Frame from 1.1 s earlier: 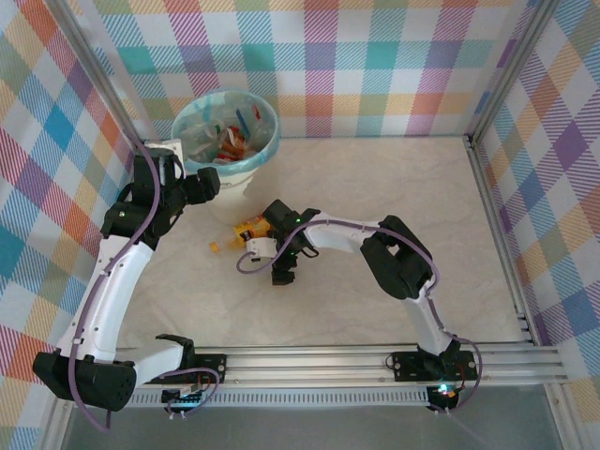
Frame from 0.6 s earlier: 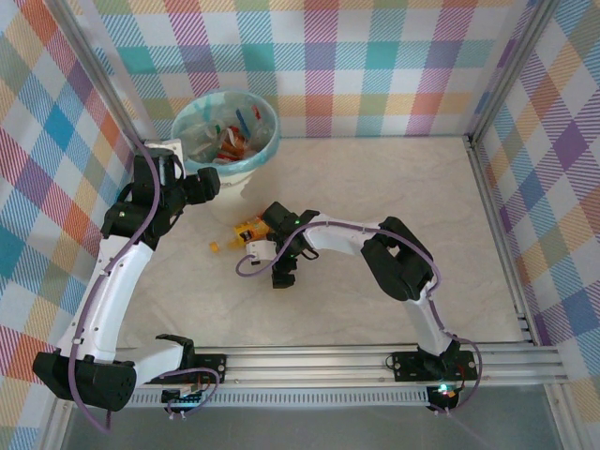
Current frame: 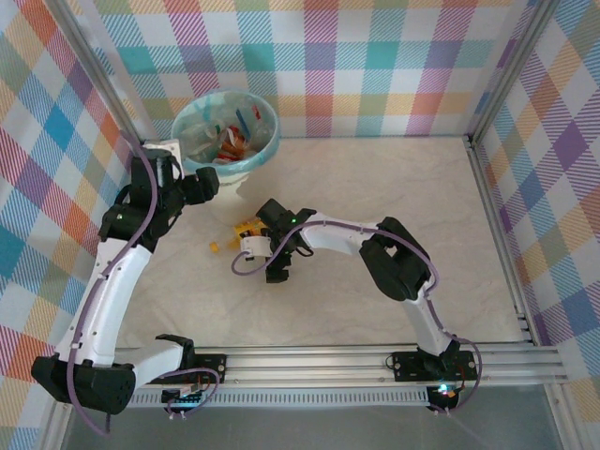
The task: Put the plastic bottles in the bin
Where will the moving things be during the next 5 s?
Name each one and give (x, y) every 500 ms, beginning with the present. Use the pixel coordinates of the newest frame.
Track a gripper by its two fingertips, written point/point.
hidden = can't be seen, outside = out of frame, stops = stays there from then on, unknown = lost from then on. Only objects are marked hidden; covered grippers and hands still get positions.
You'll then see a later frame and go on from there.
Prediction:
plastic bottle with orange label: (247, 233) (247, 235) (246, 238) (252, 242) (264, 228) (282, 196) (280, 190) (256, 157) (230, 132) (214, 127) (217, 130)
robot's left gripper: (178, 179)/(208, 174) (175, 179)/(206, 173) (172, 179)/(204, 173) (172, 180)/(204, 174) (186, 172)/(217, 165) (224, 156)/(243, 146) (254, 161)/(262, 157) (250, 152)/(256, 148) (177, 84)/(185, 79) (178, 98)/(186, 93) (187, 104)/(194, 99)
robot's right gripper: (268, 277)/(264, 247) (256, 245)/(256, 213) (262, 246)/(260, 219) (268, 250)/(267, 233) (283, 247)/(289, 228) (292, 224)/(303, 208) (287, 218)/(297, 202) (285, 221)/(305, 194) (295, 217)/(320, 189) (298, 221)/(322, 193) (298, 223)/(323, 195)

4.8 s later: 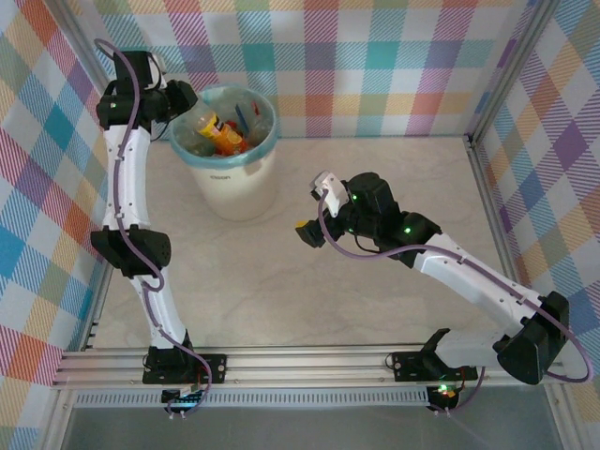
plastic bottle with orange label: (217, 129) (219, 131) (224, 130) (229, 126) (234, 125) stops
robot's left gripper: (183, 102)/(190, 97) (187, 104)/(196, 98) (198, 101)/(205, 97) (199, 94)/(208, 91) (210, 93)/(218, 90) (199, 105)/(225, 93) (193, 93)/(213, 83) (199, 115)/(215, 108) (157, 155)/(184, 144) (173, 232)/(201, 223) (187, 213)/(215, 210)
robot's right gripper: (298, 223)/(323, 195) (298, 225)/(322, 197) (297, 225)/(322, 197) (297, 225)/(322, 197) (297, 228)/(321, 201) (297, 228)/(321, 201) (297, 229)/(320, 202) (296, 230)/(320, 203) (339, 197)/(371, 180) (388, 223)/(420, 219) (389, 222)/(419, 218)

